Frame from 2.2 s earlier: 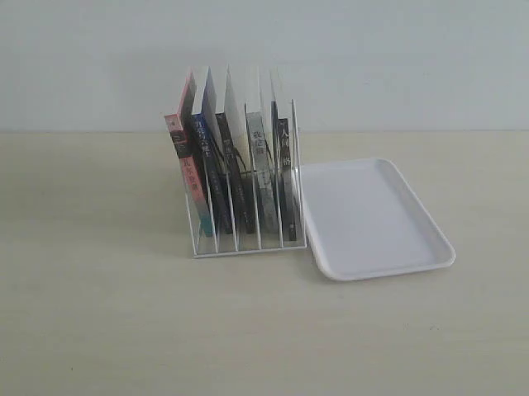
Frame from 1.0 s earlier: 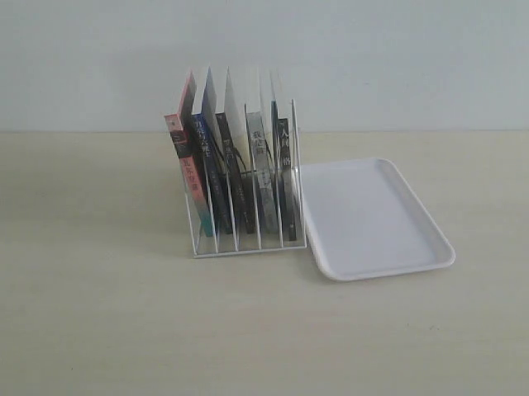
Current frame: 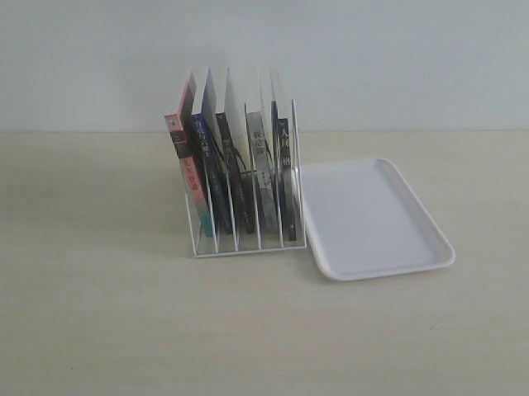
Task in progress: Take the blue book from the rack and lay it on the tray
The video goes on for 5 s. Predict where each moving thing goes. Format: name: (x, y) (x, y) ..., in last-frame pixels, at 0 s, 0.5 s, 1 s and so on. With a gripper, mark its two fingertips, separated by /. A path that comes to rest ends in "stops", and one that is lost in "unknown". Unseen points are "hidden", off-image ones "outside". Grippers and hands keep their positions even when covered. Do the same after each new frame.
thin book with dark brown spine: (236, 154) (236, 154) (236, 154) (236, 154) (237, 154) (243, 154) (247, 144) (241, 105) (241, 112) (242, 132) (239, 146)
robot's right gripper: outside (274, 52)/(274, 52) (215, 66)/(231, 62) (211, 110)/(234, 104) (213, 122)/(242, 115) (230, 124)/(248, 120) (238, 120)/(246, 119) (234, 55)/(243, 54) (233, 55)/(243, 54) (233, 97)/(242, 96) (217, 106)/(245, 103)

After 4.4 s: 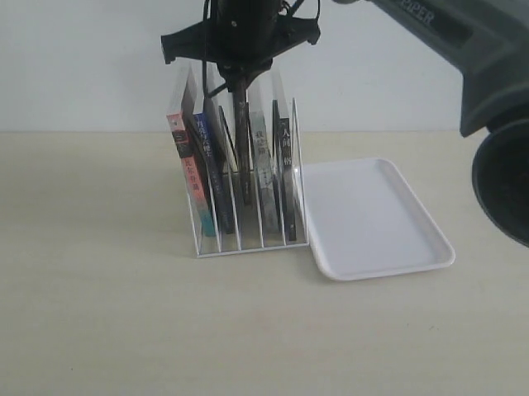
thin book with dark brown spine: (242, 129) (239, 143) (237, 157) (236, 163) stops
black book with white characters: (284, 159) (284, 159) (284, 159) (284, 159) (284, 159) (284, 159) (284, 159) (288, 162) (289, 144) (290, 121) (289, 126)
robot's right gripper: (232, 84)/(241, 83) (228, 107)/(244, 104) (218, 63)/(253, 60) (273, 8)/(274, 8) (351, 76)/(352, 75) (287, 101)/(323, 97) (272, 107)/(307, 105) (273, 136)/(304, 134) (289, 74)/(298, 73) (292, 70)/(302, 69) (290, 78)/(299, 78)

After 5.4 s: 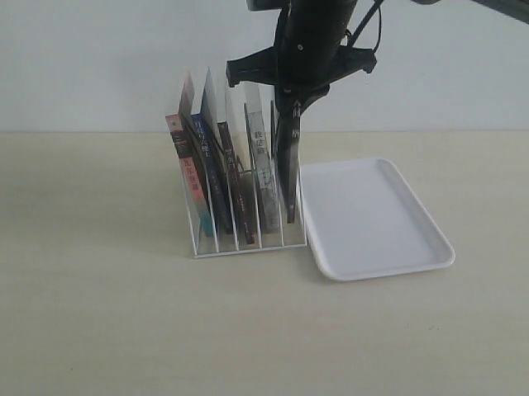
blue book with orange crescent: (212, 154) (212, 154) (212, 154) (212, 154) (212, 154) (212, 154) (212, 154) (214, 155) (222, 156) (218, 131) (212, 103)
thin book with dark brown spine: (236, 163) (236, 163) (236, 163) (236, 163) (236, 163) (236, 163) (236, 163) (246, 163) (248, 163) (242, 163) (236, 163)
black book with white characters: (288, 144) (288, 162) stops
robot's right gripper: (285, 113)/(294, 112) (274, 109)/(305, 106) (236, 59)/(236, 59) (195, 66)/(195, 66) (169, 73)/(198, 69) (186, 89)/(212, 87) (184, 92)/(210, 91) (193, 128)/(217, 125) (210, 127)/(220, 125) (208, 104)/(218, 102) (200, 56)/(210, 55)

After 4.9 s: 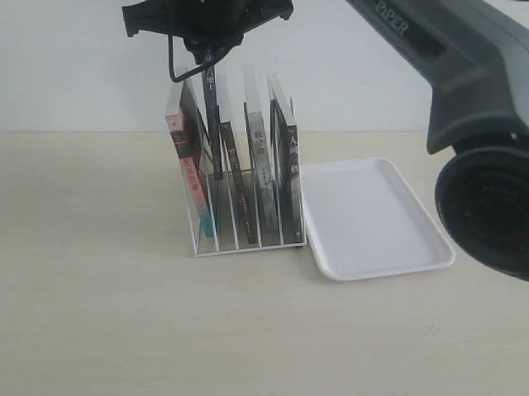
blue book with orange crescent: (212, 103) hidden hidden hidden hidden (473, 76) (450, 96) (428, 117) (394, 127) (360, 146) (354, 174)
robot's right gripper: (200, 56)/(210, 55) (200, 36)/(211, 34) outside outside outside (496, 50)/(502, 39) (431, 102)/(431, 90) (467, 104)/(466, 91) (429, 94)/(431, 85) (393, 128)/(395, 120) (391, 128)/(397, 110)

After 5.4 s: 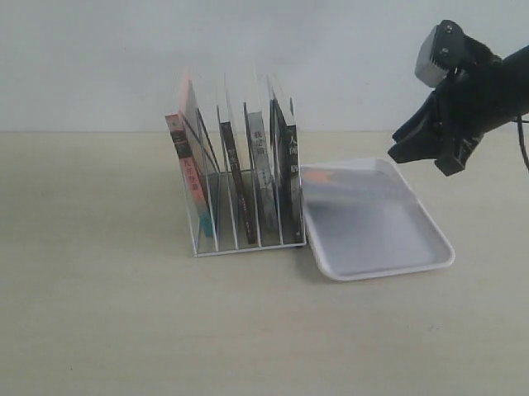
blue book with orange crescent: (355, 198) (360, 215) stops
robot's right gripper: (396, 158)/(401, 143) (451, 110)/(451, 110) (448, 99)/(448, 98) (449, 92)/(449, 92) outside outside outside outside outside outside outside

